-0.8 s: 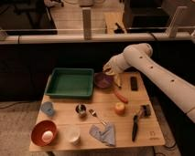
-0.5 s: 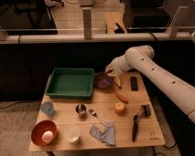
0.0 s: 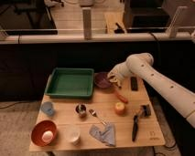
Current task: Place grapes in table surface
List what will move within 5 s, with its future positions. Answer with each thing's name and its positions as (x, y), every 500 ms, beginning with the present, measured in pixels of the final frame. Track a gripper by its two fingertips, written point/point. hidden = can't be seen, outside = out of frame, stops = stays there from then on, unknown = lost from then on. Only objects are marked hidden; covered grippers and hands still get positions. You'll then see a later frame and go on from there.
bunch of red grapes: (114, 78) (110, 79) (107, 81) (105, 84) (106, 94) (109, 105) stops
red-yellow apple: (120, 108) (120, 108) (120, 108) (120, 108) (122, 109) (129, 109) stops
robot's right gripper: (109, 78)/(108, 77) (106, 78)/(105, 77) (102, 82)/(101, 80) (107, 90)/(96, 78) (109, 94)/(92, 77) (111, 93)/(94, 75) stops

